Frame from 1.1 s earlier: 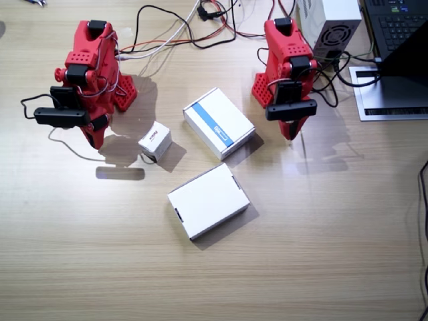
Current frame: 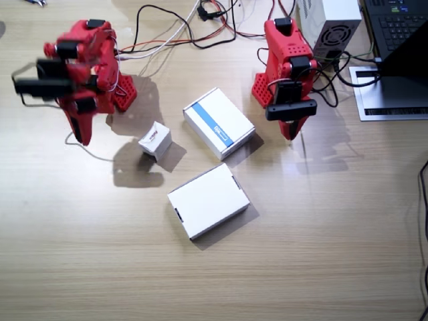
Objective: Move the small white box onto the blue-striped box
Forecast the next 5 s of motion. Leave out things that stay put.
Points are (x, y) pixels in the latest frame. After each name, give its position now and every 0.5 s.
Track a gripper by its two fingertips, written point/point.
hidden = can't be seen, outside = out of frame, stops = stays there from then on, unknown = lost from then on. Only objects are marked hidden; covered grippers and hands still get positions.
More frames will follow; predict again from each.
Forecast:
small white box: (155, 142) (155, 142) (155, 142) (164, 148) (173, 155) (188, 167) (203, 179) (212, 187) (212, 163) (212, 102) (219, 107)
robot's left gripper: (292, 142)/(292, 142) (292, 142)/(292, 142) (292, 142)/(292, 142) (292, 142)/(292, 142) (292, 142)/(292, 142) (292, 142)/(292, 142) (285, 128)/(265, 128) (226, 183)/(195, 188) (222, 199)/(209, 201) (215, 113)/(201, 111) (231, 117)/(206, 114)
robot's right gripper: (83, 144)/(88, 146) (145, 117)/(166, 123) (141, 141)/(163, 150) (159, 145)/(167, 147) (174, 154)/(183, 156) (202, 189)/(224, 191) (128, 150)/(154, 151) (116, 149)/(138, 155) stops

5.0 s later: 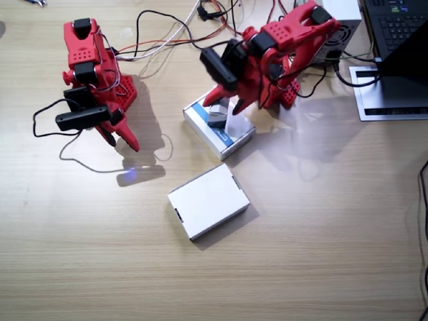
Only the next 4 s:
robot's left gripper: (231, 117)/(206, 114) (300, 141)/(300, 141) (303, 138)/(303, 138) (302, 139)/(301, 139) (292, 142)/(292, 142) (295, 141)/(295, 141) (295, 141)/(295, 141) (295, 141)/(295, 141) (288, 142)/(288, 142)
robot's right gripper: (115, 147)/(136, 153) (112, 148)/(113, 148) (97, 147)/(97, 147) stops

